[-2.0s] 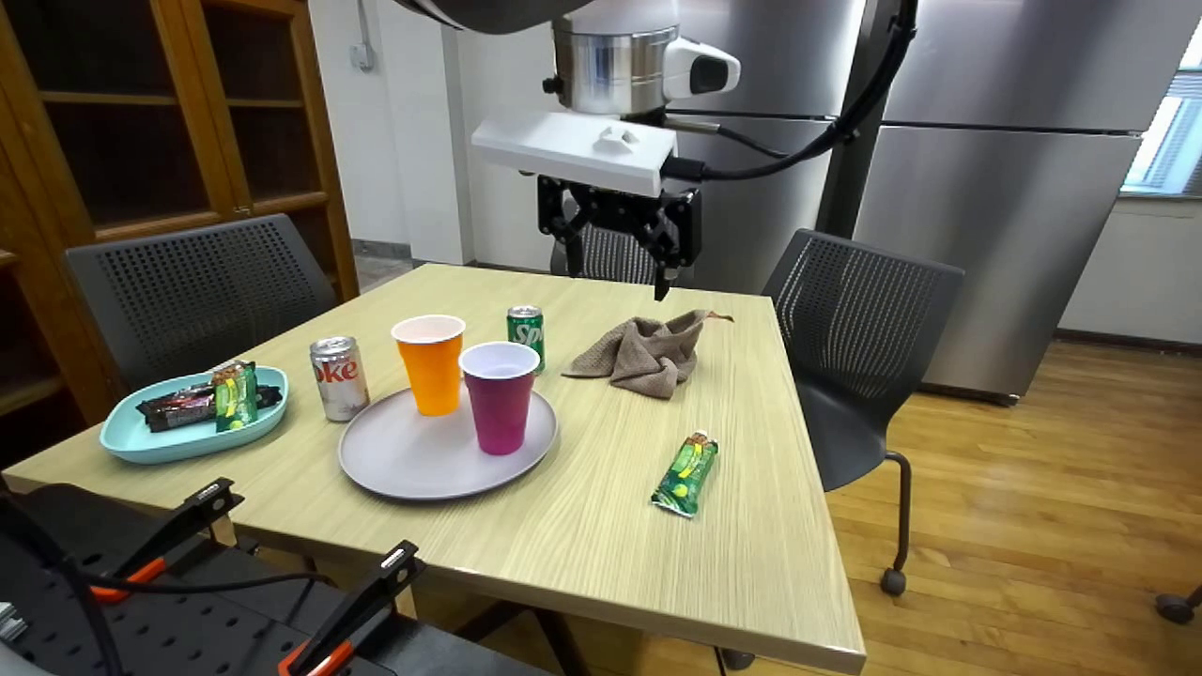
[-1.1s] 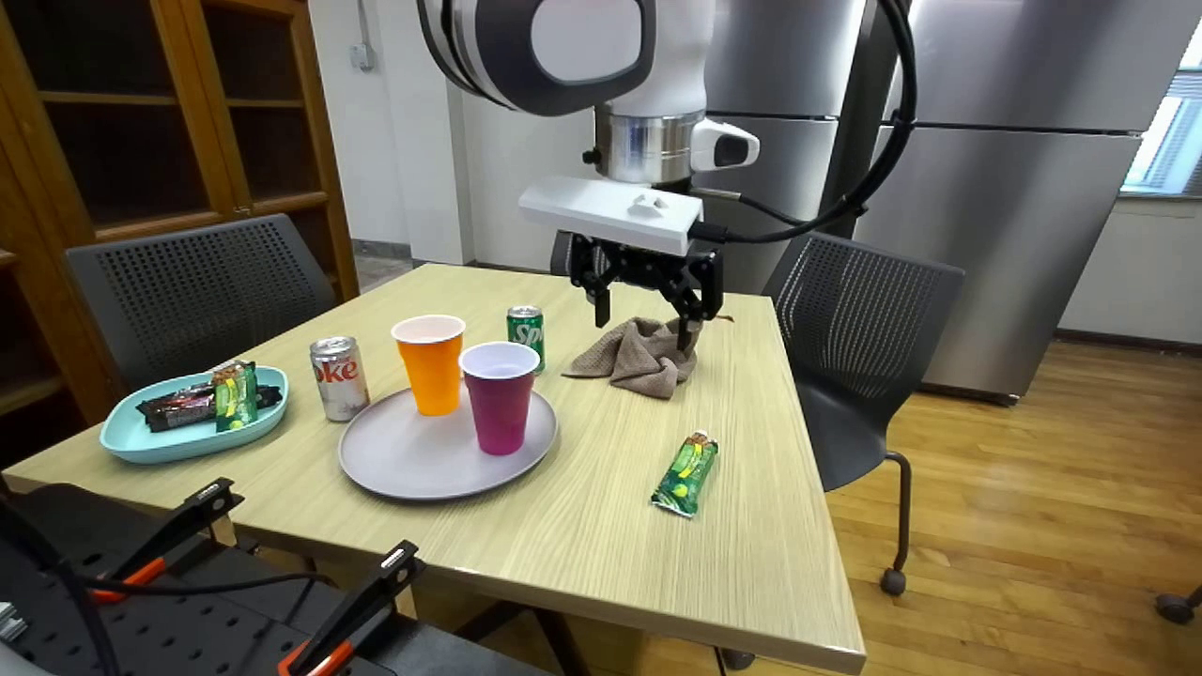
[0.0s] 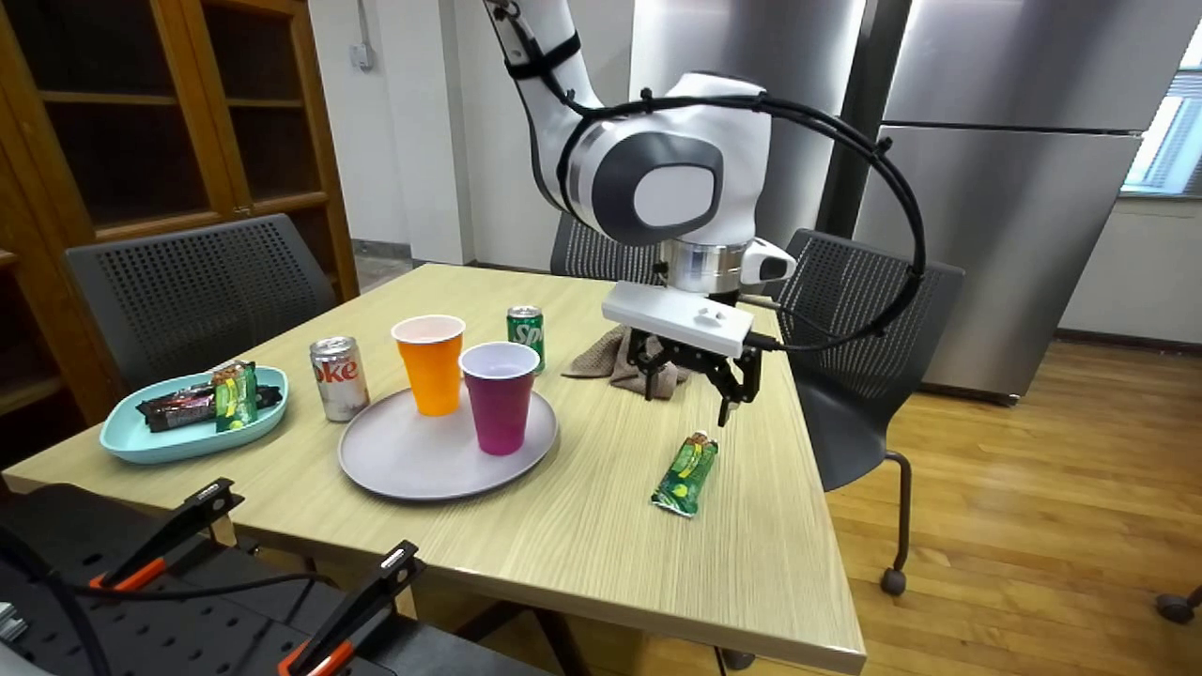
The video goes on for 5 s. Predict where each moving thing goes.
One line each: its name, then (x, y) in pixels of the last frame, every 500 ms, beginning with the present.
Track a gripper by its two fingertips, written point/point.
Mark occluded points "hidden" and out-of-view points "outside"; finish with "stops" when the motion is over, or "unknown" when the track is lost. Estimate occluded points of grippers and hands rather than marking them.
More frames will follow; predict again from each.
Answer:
green wrapped granola bar: (686, 473) (686, 473) (686, 473) (686, 473) (690, 471) (699, 451) (699, 402) (677, 339) (608, 289) (513, 279) (427, 285)
gripper: (721, 423)/(653, 403) (734, 462)/(663, 441) (735, 474)/(663, 455) (717, 477)/(674, 465) (708, 475)/(683, 468) (717, 453)/(692, 447) (718, 404)/(691, 399) (696, 338)/(669, 335) (625, 290)/(599, 289) (530, 276)/(504, 276) (442, 282)/(413, 282)

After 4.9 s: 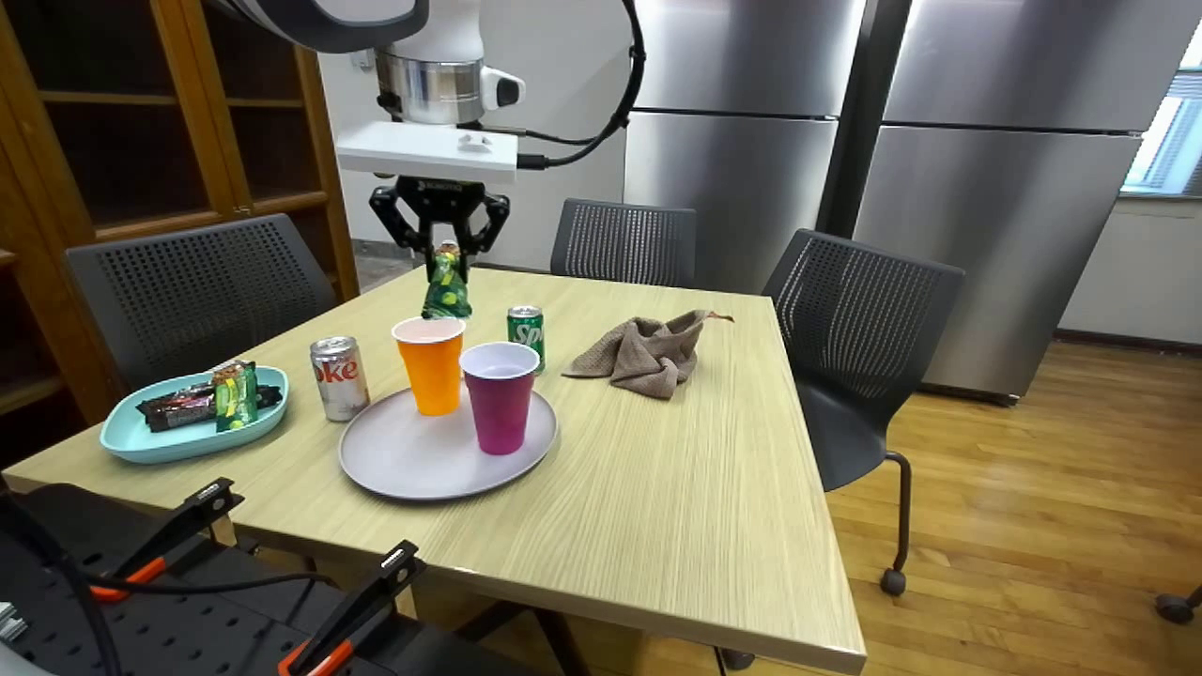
green wrapped granola bar: (447, 284) (373, 291) (316, 290) (264, 296) (212, 314) (162, 343) (147, 369) (147, 383) (157, 388) (169, 395) (183, 401)
gripper: (463, 279)/(436, 279) (389, 290)/(359, 291) (334, 286)/(303, 287) (283, 292)/(251, 293) (238, 309)/(204, 310) (183, 337)/(146, 337) (167, 364)/(130, 363) (175, 380)/(140, 378) (182, 384)/(148, 382) (192, 387)/(160, 386) (219, 376)/(147, 376)

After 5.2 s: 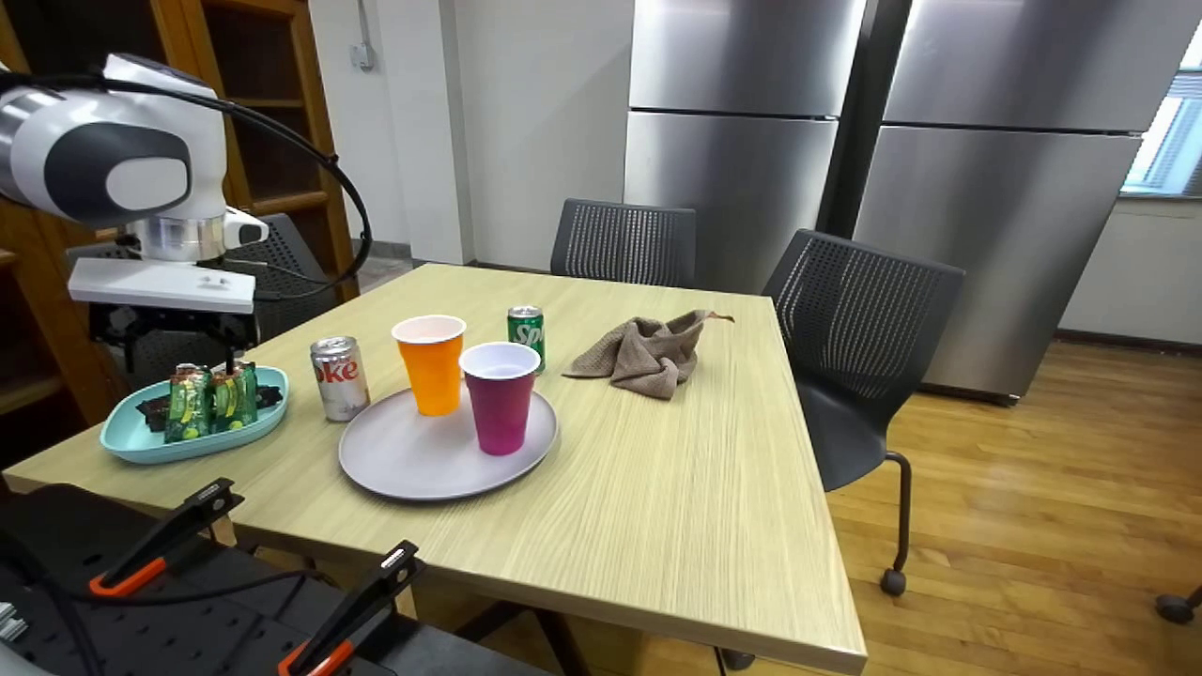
gripper: (226, 367)/(137, 368) (243, 347)/(155, 351) (252, 317)/(164, 326) (269, 277)/(184, 288) (355, 243)/(278, 261) (439, 226)/(365, 249) (484, 223)/(406, 238) (505, 224)/(426, 230) stops

